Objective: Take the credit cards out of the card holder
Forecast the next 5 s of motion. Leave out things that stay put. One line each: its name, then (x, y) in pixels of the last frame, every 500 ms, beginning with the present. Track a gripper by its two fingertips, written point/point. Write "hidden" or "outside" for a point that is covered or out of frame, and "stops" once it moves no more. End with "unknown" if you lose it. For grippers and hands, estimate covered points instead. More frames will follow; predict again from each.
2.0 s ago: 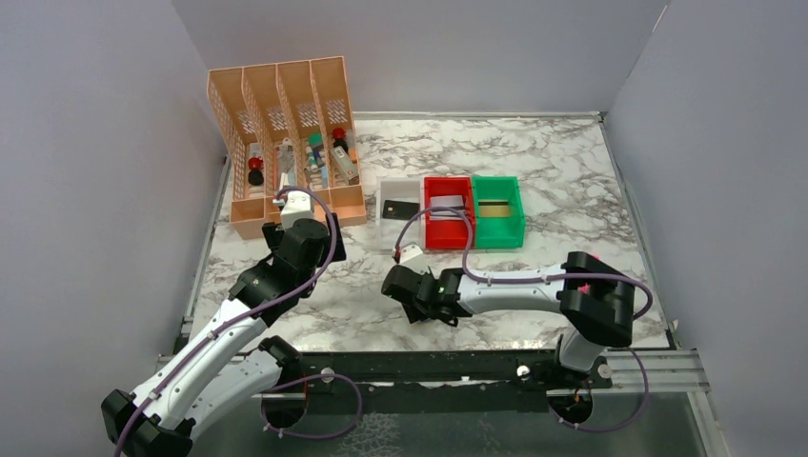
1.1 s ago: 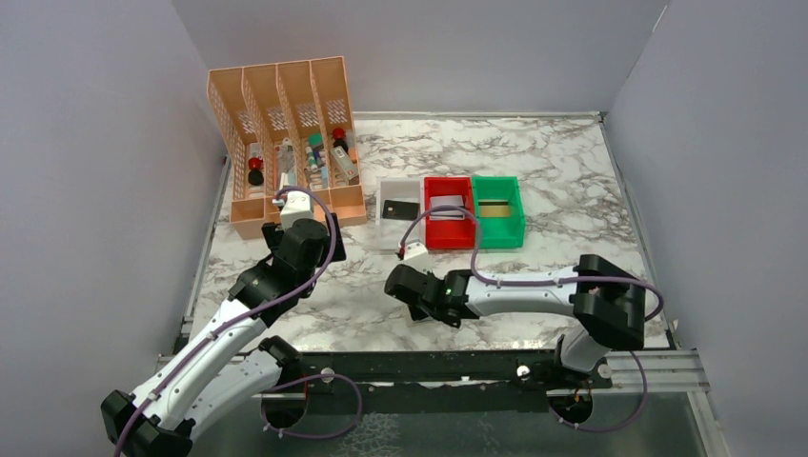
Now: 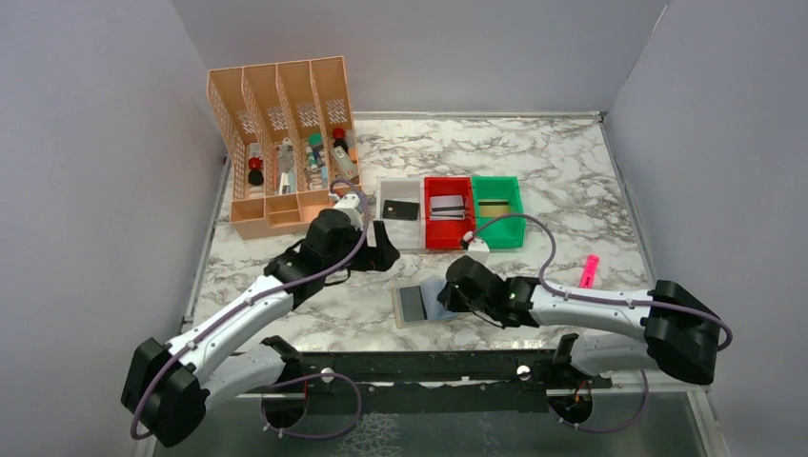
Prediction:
card holder with blue sleeves: (425, 302) (437, 299) (444, 298) stops
black credit card: (412, 303) (421, 301) (428, 300) stops
robot's left gripper: (371, 251)/(399, 254) (414, 286)/(429, 293) (445, 296)/(453, 301) (453, 297)/(461, 300) (414, 279)/(425, 281) (409, 285)/(421, 287) (423, 292)/(434, 294) (424, 297)/(431, 299) (422, 297)/(428, 298) (416, 299)/(423, 300) (419, 299)/(419, 299)
robot's right gripper: (440, 296)/(440, 296) (458, 297)/(460, 297) (473, 291)/(479, 294) (474, 276)/(484, 279) (443, 290)/(451, 290) (436, 296)/(443, 296) stops

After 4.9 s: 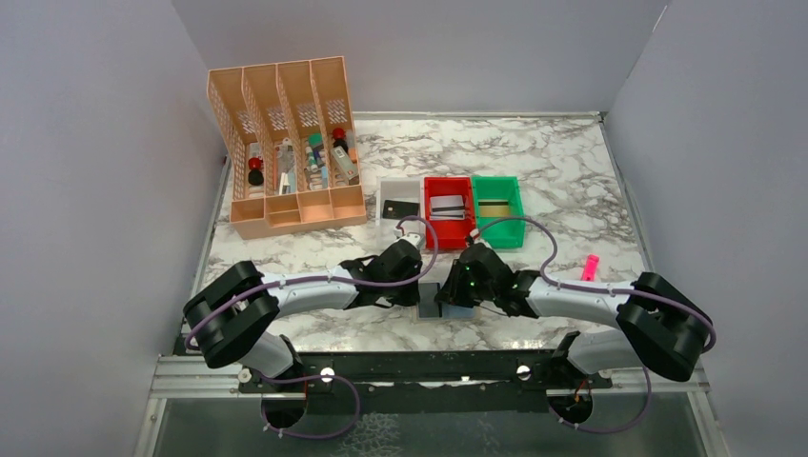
robot's left gripper: (419, 299)/(419, 299) (420, 299)/(420, 299) (420, 298)/(420, 298) (420, 297)/(420, 297) (417, 298)/(417, 298) (412, 295)/(417, 296) (439, 294)/(443, 295) (430, 298)/(433, 298) stops

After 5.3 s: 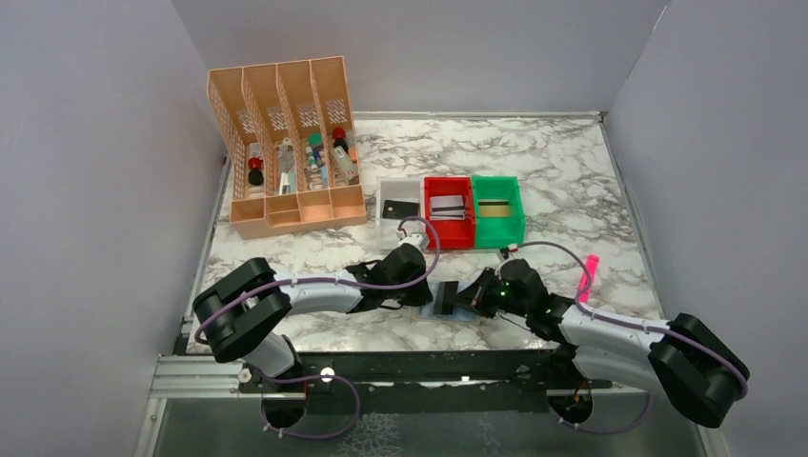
black credit card: (446, 298) (461, 278) (458, 251) (432, 219) hidden hidden hidden hidden (400, 211) stops
robot's left gripper: (431, 298)/(431, 298) (425, 297)/(427, 297) (389, 264)/(421, 267) (328, 234)/(366, 232) (315, 237)/(354, 236) (304, 234)/(344, 230) stops
robot's right gripper: (451, 299)/(451, 299) (465, 281)/(465, 281) (466, 257)/(466, 257) (437, 221)/(437, 221) (401, 209)/(401, 209) (404, 203)/(404, 203) (405, 209)/(405, 209) (401, 214)/(403, 207) (402, 204)/(410, 193) (432, 287)/(444, 284) (417, 298)/(432, 293)

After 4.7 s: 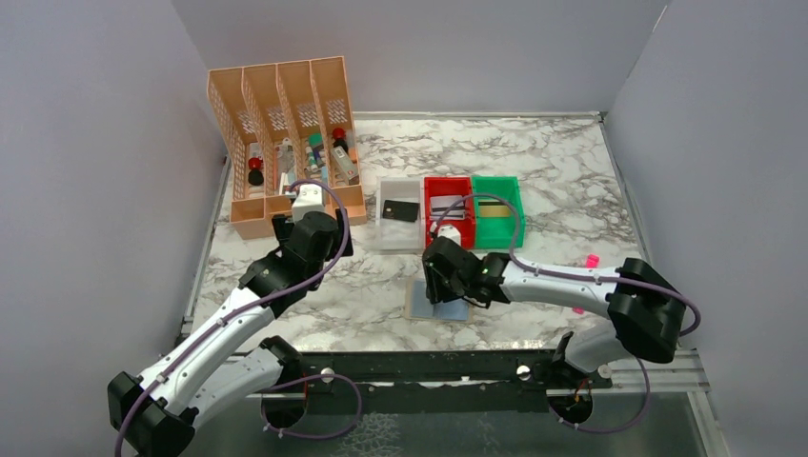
robot's right gripper: (428, 293)/(441, 290) (414, 300)/(430, 295) (407, 299)/(425, 294) (412, 297)/(419, 295) (418, 290)/(418, 289) (419, 295)/(433, 292) (409, 301)/(427, 296) (418, 299)/(421, 298) (422, 294)/(422, 294) (427, 294)/(441, 292) (416, 298)/(432, 294)

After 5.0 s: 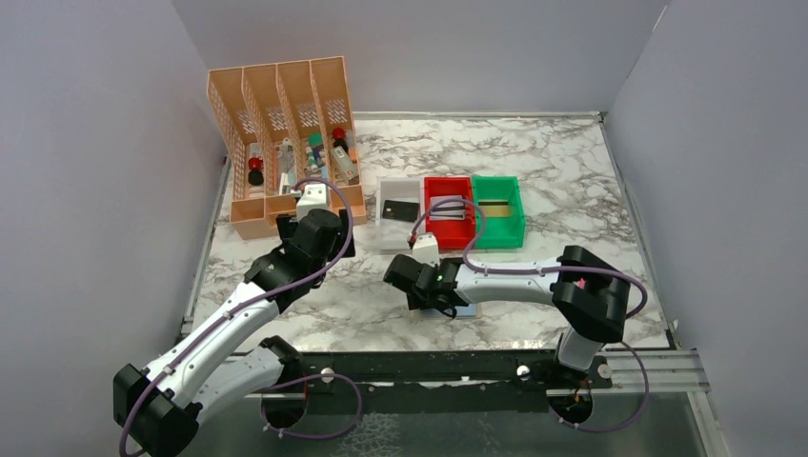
robot's right gripper: (416, 298)/(432, 294) (423, 297)/(425, 296) (422, 295)/(422, 295) (439, 293)/(439, 293) (457, 291)/(462, 292) (440, 285)/(452, 284) (410, 301)/(427, 297) (410, 304)/(428, 299) (416, 299)/(421, 297) (421, 298)/(421, 298) (418, 298)/(427, 295)

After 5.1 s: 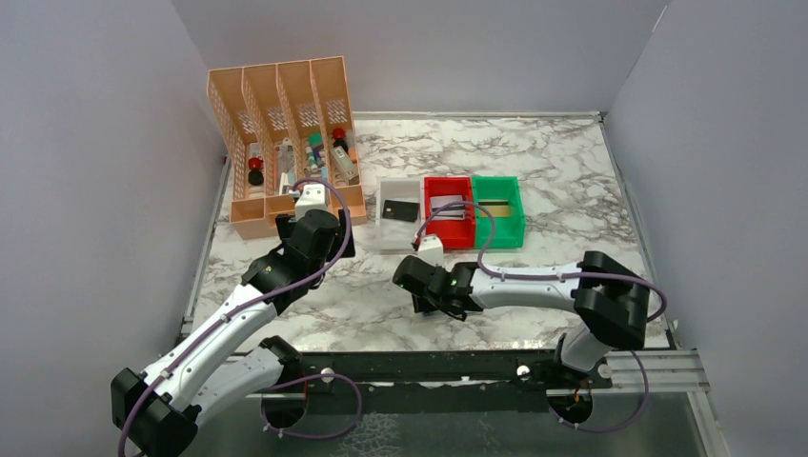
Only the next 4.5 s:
robot's left gripper: (306, 237)/(345, 234) (306, 237)/(345, 234) (306, 237)/(345, 234) (306, 237)/(345, 234) (306, 237)/(345, 234) (306, 237)/(345, 234) (306, 237)/(345, 234) (309, 238)/(348, 235) (333, 249)/(368, 245) (341, 251)/(376, 247)

